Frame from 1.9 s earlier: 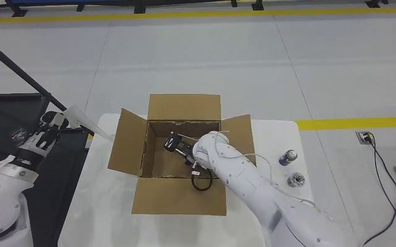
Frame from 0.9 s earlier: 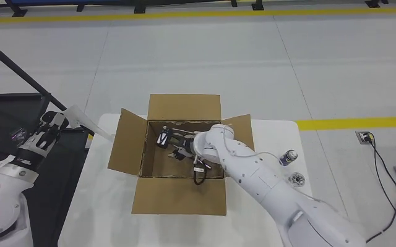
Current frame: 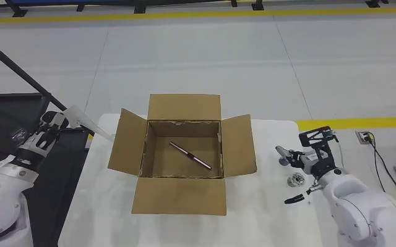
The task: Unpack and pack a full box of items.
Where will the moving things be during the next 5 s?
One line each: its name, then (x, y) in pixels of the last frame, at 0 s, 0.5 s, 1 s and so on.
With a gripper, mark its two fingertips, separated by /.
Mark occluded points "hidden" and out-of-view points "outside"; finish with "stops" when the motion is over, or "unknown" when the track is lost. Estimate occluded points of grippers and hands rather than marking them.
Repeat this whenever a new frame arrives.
round silver metal part: (296, 180) (296, 180) (296, 180) (295, 178) (299, 165) (280, 143) (202, 147) (200, 149) stops
robot's right gripper: (273, 149)/(315, 136) (293, 171)/(324, 173) (284, 177)/(311, 178) (289, 175)/(299, 176) (297, 165)/(307, 165) (273, 135)/(285, 132) (196, 148)/(205, 140) (189, 153)/(201, 144) (181, 154)/(201, 136) (161, 154)/(185, 126) (249, 139)/(289, 129)

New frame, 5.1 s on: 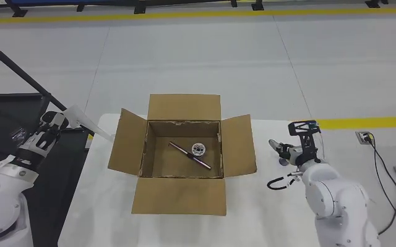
small blue can with silver top: (288, 158) (288, 158) (286, 148) (265, 117) hidden hidden hidden hidden hidden hidden hidden
robot's right gripper: (267, 142)/(307, 138) (277, 155)/(308, 154) (284, 147)/(292, 146) (255, 115)/(266, 111) (194, 126)/(202, 118) stops

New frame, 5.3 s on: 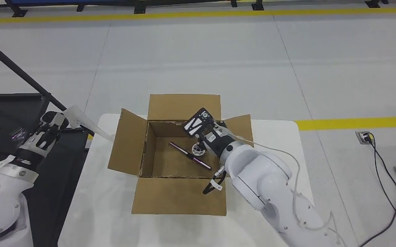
translucent plastic cutter: (85, 122) (85, 122) (85, 122) (85, 122) (85, 122) (85, 122) (91, 124) (98, 126) (106, 129) (89, 130) (75, 130)
robot's left gripper: (62, 113)/(62, 113) (62, 113)/(62, 113) (62, 113)/(62, 113) (62, 113)/(62, 113) (62, 113)/(62, 113) (62, 113)/(62, 113) (52, 116)/(52, 116) (66, 125)/(66, 125) (95, 126)/(95, 126) (66, 121)/(66, 121) (52, 121)/(53, 121)
robot's right gripper: (194, 127)/(203, 119) (184, 138)/(191, 130) (176, 140)/(183, 132) (178, 142)/(184, 135) (180, 145)/(188, 137) (166, 150)/(189, 125) (146, 145)/(173, 113) (150, 147)/(179, 113) (159, 150)/(190, 118) (107, 181)/(122, 134) (105, 201)/(114, 152)

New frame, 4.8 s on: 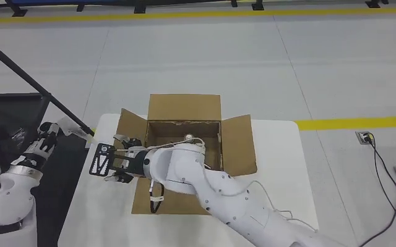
translucent plastic cutter: (76, 130) (74, 130) (74, 130) (76, 129) (79, 129) (82, 128) (82, 128) (82, 128) (82, 128) (83, 126) (85, 124)
robot's left gripper: (55, 123)/(55, 123) (49, 121)/(49, 121) (49, 123)/(49, 123) (51, 121)/(51, 121) (54, 121)/(54, 121) (59, 120)/(59, 120) (59, 121)/(59, 120) (59, 121)/(60, 120) (60, 120)/(60, 120) (60, 119)/(60, 119) (60, 111)/(60, 111)
robot's right gripper: (107, 183)/(121, 135) (92, 219)/(96, 169) (88, 212)/(93, 165) (95, 201)/(109, 156) (114, 183)/(139, 144) (147, 174)/(170, 144) (150, 173)/(169, 146) (145, 173)/(164, 144) (141, 173)/(164, 137) (169, 152)/(196, 125) (244, 145)/(262, 140)

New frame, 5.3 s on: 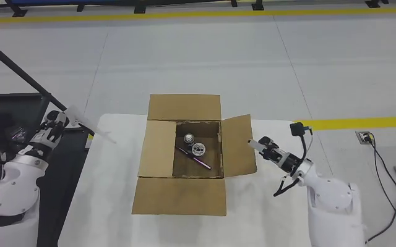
cardboard box: (187, 153) (185, 153) (183, 154) (184, 154) (184, 154) (184, 154) (184, 154) (184, 154) (184, 154) (184, 150) (184, 143)
translucent plastic cutter: (86, 122) (84, 125) (82, 128) (84, 128) (84, 127) (84, 128) (88, 127) (97, 127) (102, 126) (104, 125) (97, 125)
robot's left gripper: (63, 112)/(63, 112) (64, 115)/(64, 115) (58, 121)/(58, 121) (61, 121)/(61, 121) (60, 119)/(60, 119) (62, 119)/(62, 118) (65, 118)/(65, 118) (75, 116)/(75, 116) (84, 115)/(84, 115) (83, 114)/(83, 114) (75, 114)/(76, 114)
robot's right gripper: (249, 142)/(260, 142) (207, 154)/(216, 136) (166, 149)/(185, 137) (165, 150)/(177, 131) (184, 149)/(196, 137) (175, 155)/(193, 146) (171, 177)/(181, 152) (179, 198)/(187, 163) (225, 206)/(230, 176) (214, 214)/(217, 193) (215, 177)/(214, 155)

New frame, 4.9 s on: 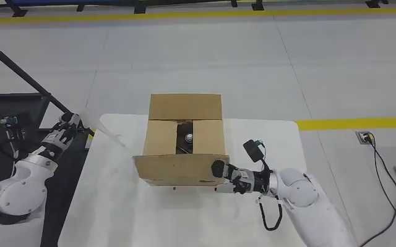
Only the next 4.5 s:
translucent plastic cutter: (99, 125) (90, 126) (89, 126) (91, 126) (90, 127) (87, 127) (84, 127) stops
robot's left gripper: (77, 114)/(77, 114) (65, 115)/(66, 115) (66, 113)/(67, 113) (68, 113)/(69, 113) (66, 116)/(66, 116) (64, 118)/(64, 118) (60, 119)/(61, 119) stops
robot's right gripper: (217, 190)/(213, 166) (198, 153)/(206, 142) (203, 134)/(211, 126) (204, 128)/(214, 122) (224, 98)/(236, 104) (217, 101)/(230, 109) (217, 101)/(230, 109) (211, 102)/(228, 109) stops

